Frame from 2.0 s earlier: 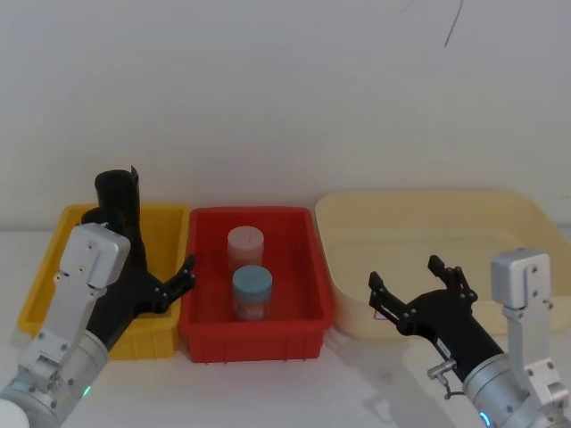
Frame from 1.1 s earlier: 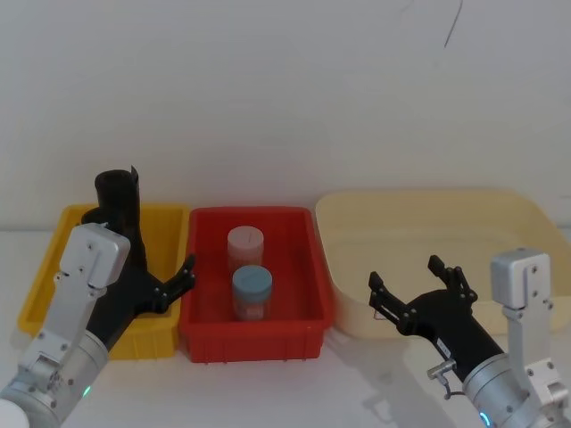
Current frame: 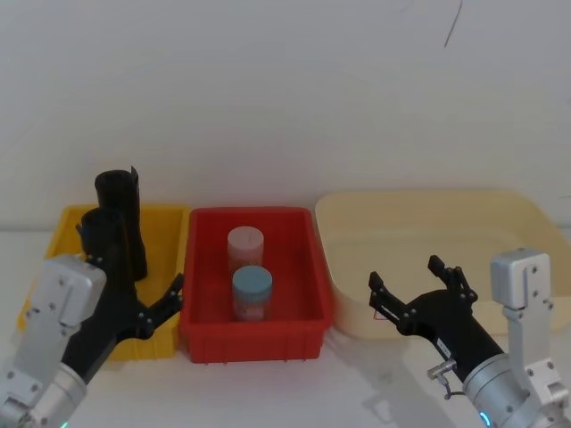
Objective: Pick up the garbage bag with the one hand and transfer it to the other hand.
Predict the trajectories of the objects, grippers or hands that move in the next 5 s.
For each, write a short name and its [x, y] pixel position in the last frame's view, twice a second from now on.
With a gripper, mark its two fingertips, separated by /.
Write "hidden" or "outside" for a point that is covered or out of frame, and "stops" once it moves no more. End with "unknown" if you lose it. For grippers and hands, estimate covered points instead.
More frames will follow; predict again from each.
black garbage bag roll: [110, 263] [110, 263] [110, 263] [110, 263] [110, 263] [110, 263] [110, 263] [116, 263] [141, 233] [171, 195] [207, 163]
robot's left gripper: [124, 250]/[183, 281] [73, 260]/[138, 287] [50, 263]/[117, 285] [56, 257]/[119, 276] [65, 243]/[126, 262] [79, 229]/[136, 248] [98, 225]/[145, 241] [122, 225]/[147, 234] [132, 212]/[153, 221] [166, 153]/[186, 166] [223, 117]/[241, 132]

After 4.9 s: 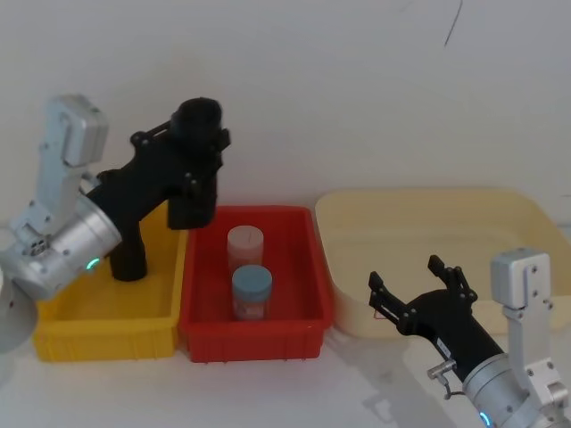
black garbage bag roll: [194, 164] [258, 159] [321, 167] [362, 182] [374, 191] [375, 195] stops
robot's left gripper: [209, 122]/[228, 137] [276, 112]/[293, 129] [344, 123]/[359, 140] [388, 139]/[401, 155] [393, 148]/[406, 164] stops
robot's right gripper: [372, 279]/[429, 262] [372, 279]/[429, 262] [372, 279]/[429, 262] [372, 275]/[429, 258] [374, 270]/[432, 254] [367, 274]/[425, 253] [352, 283]/[409, 249] [348, 271]/[404, 234] [355, 252]/[412, 219] [354, 238]/[411, 208] [344, 243]/[399, 210]

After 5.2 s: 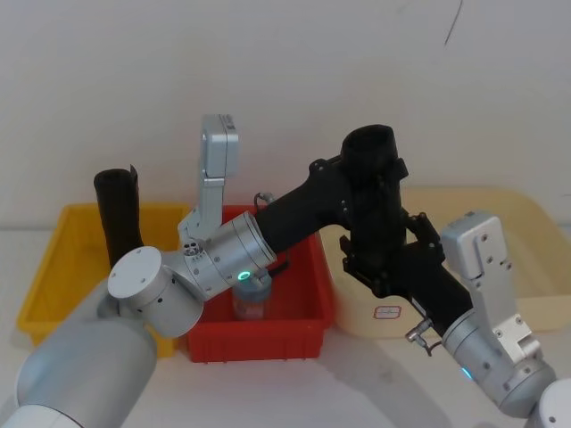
black garbage bag roll: [375, 196] [375, 196] [377, 194] [387, 189] [416, 189] [437, 192] [435, 217] [432, 243] [390, 280] stops
robot's left gripper: [393, 152]/[406, 168] [393, 152]/[406, 168] [390, 145]/[413, 173] [383, 140]/[417, 182] [383, 140]/[417, 182] [383, 140]/[417, 182] [383, 140]/[417, 182] [371, 138]/[407, 181] [320, 140]/[361, 182] [251, 154]/[298, 194] [199, 167]/[251, 205]
robot's right gripper: [343, 243]/[394, 212] [354, 230]/[385, 212] [356, 227]/[387, 210] [365, 223]/[395, 207] [391, 217]/[422, 204] [414, 219]/[444, 209] [415, 230]/[460, 216] [411, 227]/[465, 211] [388, 235]/[442, 215] [361, 252]/[413, 227] [339, 269]/[389, 239]

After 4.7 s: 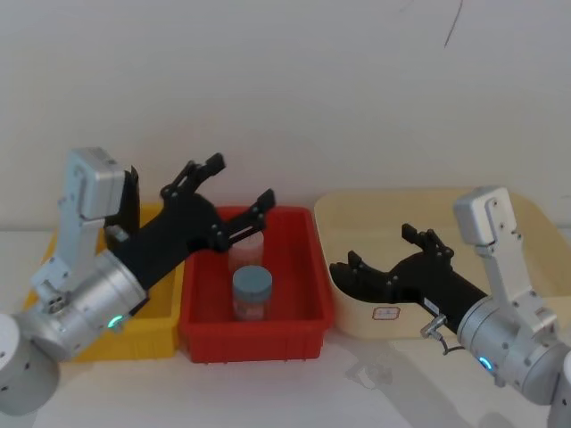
small jar with blue lid: [252, 292] [252, 292] [252, 292] [252, 292] [252, 292] [252, 292] [252, 292] [252, 291] [255, 290] [258, 287] [266, 268]
robot's left gripper: [227, 160]/[276, 198] [188, 170]/[241, 207] [176, 173]/[230, 210] [172, 173]/[226, 210] stops
robot's right gripper: [351, 259]/[402, 232] [328, 277]/[376, 244] [293, 301]/[337, 262] [261, 310]/[303, 270] [248, 306]/[289, 266] [242, 301]/[282, 262] [240, 297]/[280, 259] [238, 299]/[277, 263] [240, 297]/[273, 268] [247, 294]/[273, 271] [251, 276]/[278, 255]

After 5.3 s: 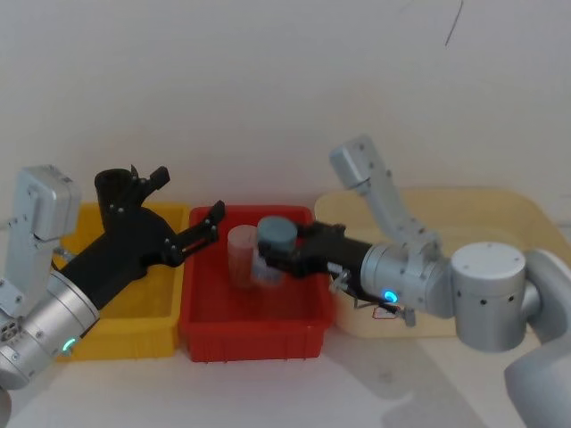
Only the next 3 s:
small jar with blue lid: [273, 251] [314, 193] [359, 170] [382, 188] [386, 208] [388, 225] [389, 243]
robot's right gripper: [262, 248]/[291, 230] [308, 184]/[338, 172] [353, 161]/[384, 150] [372, 187]/[402, 172] [369, 213]/[412, 190] [365, 206]/[411, 186] [346, 226]/[393, 202]

